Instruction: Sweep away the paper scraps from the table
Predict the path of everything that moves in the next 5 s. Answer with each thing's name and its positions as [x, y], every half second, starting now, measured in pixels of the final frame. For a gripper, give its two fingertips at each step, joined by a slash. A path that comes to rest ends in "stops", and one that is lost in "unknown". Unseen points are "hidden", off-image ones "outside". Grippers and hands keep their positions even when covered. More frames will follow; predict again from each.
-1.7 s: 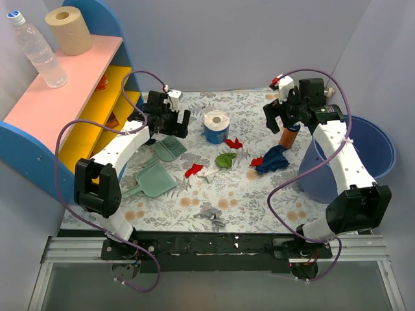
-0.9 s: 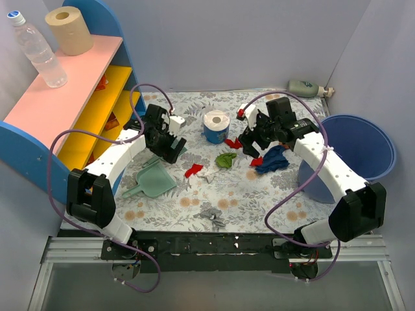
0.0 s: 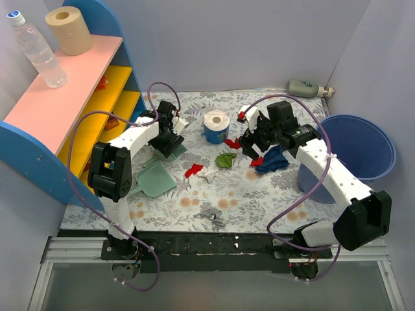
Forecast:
green hand brush: [167, 150] [169, 151] [170, 151] [172, 152] [175, 151] [177, 147] [185, 143] [197, 149] [204, 155] [213, 156] [226, 138]
robot's left gripper: [157, 149]/[167, 157] [155, 153]/[162, 159] [154, 159]/[159, 162] [158, 160]/[162, 163] [162, 157]/[166, 159] [164, 154]/[168, 156] [169, 150]/[173, 152] [185, 161]/[187, 164] [194, 160]/[196, 163] [195, 153]/[198, 160] [194, 139]/[202, 148]
robot's right gripper: [243, 152]/[254, 134] [244, 153]/[255, 136] [244, 154]/[255, 137] [243, 156]/[254, 140] [244, 154]/[255, 138] [238, 152]/[251, 136] [236, 151]/[245, 133] [217, 164]/[215, 143] [211, 164]/[205, 146] [210, 156]/[210, 154] [230, 130]/[231, 130]

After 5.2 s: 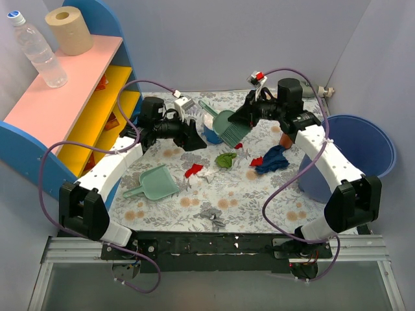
green hand brush: [228, 125] [224, 124] [223, 129] [213, 146] [214, 149] [219, 146] [226, 133] [228, 133] [228, 133] [220, 138] [204, 155]
robot's left gripper: [199, 138]/[207, 146] [214, 130]/[216, 133] [213, 137]/[213, 138] [198, 151]/[198, 152] [201, 149]/[202, 151] [207, 139]/[210, 145] [217, 138]/[218, 141] [208, 128]/[211, 133] [217, 134]/[218, 135] [211, 138]/[211, 140] [195, 150]/[195, 153]
robot's right gripper: [229, 117]/[229, 117] [225, 114]/[225, 113] [232, 124]/[238, 118] [223, 136]/[226, 119] [209, 142]/[210, 133] [222, 131]/[223, 131] [226, 120]/[226, 120] [229, 120]/[229, 119] [229, 121]/[229, 120] [235, 127]/[242, 115] [240, 146]/[243, 130]

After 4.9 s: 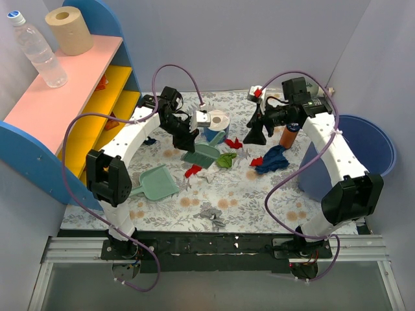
green hand brush: [204, 154] [209, 161] [212, 162] [213, 163] [214, 164] [227, 163] [237, 162] [239, 162] [240, 162] [234, 176] [221, 201]
green dustpan: [155, 183] [155, 183] [155, 183] [155, 183] [155, 183] [155, 183] [155, 184] [155, 185] [164, 183] [165, 188] [157, 199]
robot's left gripper: [195, 150]/[196, 152] [200, 158]/[200, 160] [203, 159]/[203, 161] [204, 160]/[204, 162] [205, 160]/[205, 162] [194, 154]/[199, 166] [143, 177]/[150, 194] [131, 182]/[138, 199] [143, 188]/[145, 193] [147, 191]/[150, 196] [136, 207]/[140, 215]
robot's right gripper: [242, 141]/[246, 126] [227, 153]/[227, 141] [221, 154]/[221, 147] [220, 159]/[220, 154] [220, 154]/[220, 152] [229, 151]/[229, 150] [245, 151]/[246, 150] [245, 152]/[246, 151] [246, 151]/[247, 150] [244, 149]/[244, 148] [223, 182]/[223, 181]

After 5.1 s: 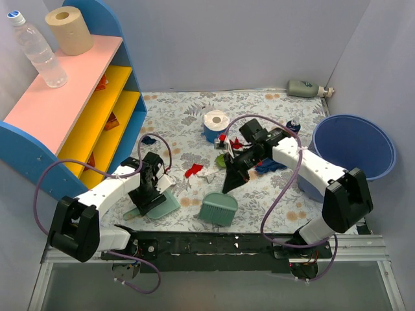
green hand brush: [219, 206] [221, 187] [207, 155] [173, 138] [153, 135] [162, 141] [196, 156] [213, 155] [233, 161] [229, 159] [182, 127]
red paper scrap: [193, 170] [193, 170] [193, 170] [193, 170] [193, 170] [193, 170] [195, 172] [223, 176] [224, 176] [231, 183] [231, 183]
white paper scrap: [207, 174] [207, 174] [209, 173] [209, 173] [209, 173] [209, 173] [211, 172] [233, 174] [235, 176] [242, 186] [242, 186]
large grey paper scrap: hidden hidden [218, 177] [218, 177] [218, 177] [218, 177] [221, 177] [241, 178] [243, 181] [252, 192] [252, 192]
small grey paper scrap: hidden hidden [225, 185] [225, 185] [225, 185] [225, 185] [226, 185] [244, 190] [244, 192] [243, 203] [243, 203]
green paper scrap: [226, 160] [226, 160] [226, 160] [226, 160] [226, 160] [226, 160] [226, 160] [239, 159] hidden [237, 159] [237, 159]
small dark blue paper scrap: [148, 141] hidden hidden [148, 141] hidden [162, 126] stops
robot's left gripper: [136, 203]/[144, 215] [146, 165]/[163, 181] [141, 127]/[162, 140] [119, 111]/[147, 122] [110, 120]/[138, 132] [112, 121]/[139, 134] [136, 134]/[158, 149] [145, 131]/[165, 146] [148, 134]/[168, 149] [149, 134]/[168, 149] [125, 125]/[151, 137]
robot's right gripper: [222, 191]/[222, 190] [223, 176]/[223, 175] [215, 142]/[216, 141] [182, 125]/[183, 125] [157, 123]/[158, 123] [172, 132]/[174, 132] [207, 147]/[208, 147] [218, 146]/[219, 145] [235, 158]/[235, 156] [230, 153]/[231, 152] [181, 114]/[182, 113]

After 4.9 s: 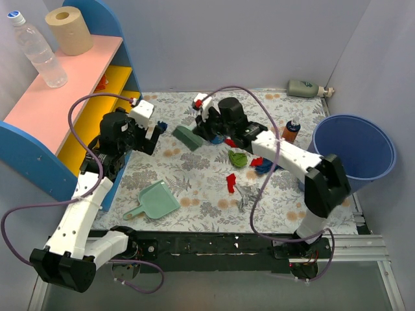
green hand brush: [189, 137] [162, 99] [171, 118] [170, 129] [178, 140] [199, 151] [215, 156] [223, 142] [231, 128] [246, 139] [269, 172]
green dustpan: [156, 201] [156, 201] [156, 201] [156, 201] [156, 201] [156, 201] [157, 200] [168, 194] [179, 187] [183, 185] [183, 186]
small dark blue paper scrap: [162, 127] [162, 127] [163, 132] [176, 150] [191, 162] [211, 165] [224, 166] stops
robot's left gripper: [131, 126]/[155, 138] [121, 130]/[147, 142] [124, 131]/[149, 144] [129, 135]/[153, 148] [131, 143]/[154, 158] [133, 174]/[149, 193] [125, 201]/[135, 221] [137, 199]/[142, 212] [162, 174]/[168, 190] [156, 173]/[161, 191] [160, 186]/[161, 192]
robot's right gripper: [194, 130]/[195, 129] [169, 95]/[170, 95] [178, 114]/[180, 115] [194, 126]/[195, 126] [184, 137]/[185, 137] [219, 152]/[221, 152] [218, 151]/[220, 150] [220, 149]/[221, 148] [233, 126]/[234, 125] [248, 132]/[249, 130] [269, 165]/[270, 164]

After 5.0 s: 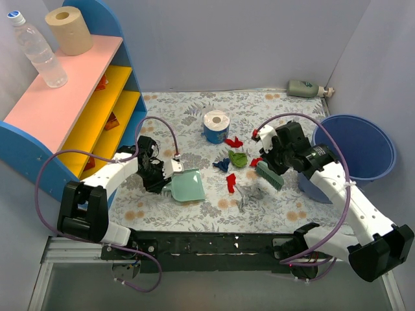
green hand brush: [270, 174] [263, 179] [228, 179] [239, 160] [248, 182] [241, 201] [233, 183] [240, 176] [230, 180] [230, 176] [236, 170]
green dustpan: [184, 186] [182, 197] [200, 196] [202, 188] [191, 195] [189, 199] [189, 198] [188, 196] [190, 194] [192, 193] [194, 191]
red paper scrap: [231, 183] [231, 183] [201, 188] [202, 180] [194, 187] [190, 192] [189, 190] [187, 189] hidden hidden hidden
white paper scrap: [242, 186] [242, 186] [218, 197] [215, 191] [206, 199] [204, 203] [203, 196] [200, 193] [197, 190] stops
large grey paper scrap: [252, 192] [250, 192] [227, 199] [225, 191] [221, 193] [220, 194] [213, 183] [213, 178] [208, 180] stops
small grey paper scrap: [243, 203] [243, 203] [235, 212] [235, 213] [235, 213] hidden [217, 185] [217, 184] [210, 186] [206, 187] [204, 188]
robot's left gripper: [160, 188]/[161, 192] [157, 197]/[158, 202] [174, 195]/[174, 200] [180, 187]/[181, 192] [164, 195]/[165, 201] [163, 200]/[163, 205] [165, 198]/[166, 203] [162, 199]/[163, 204] [164, 197]/[166, 203] [168, 196]/[170, 201] [165, 192]/[171, 208]
robot's right gripper: [270, 166]/[271, 165] [261, 171]/[263, 170] [231, 166]/[232, 165] [239, 146]/[240, 146] [253, 172]/[253, 171] [243, 196]/[243, 195] [226, 171]/[226, 170] [243, 168]/[244, 167] [233, 168]/[234, 167] [221, 169]/[222, 168] [239, 157]/[240, 156]

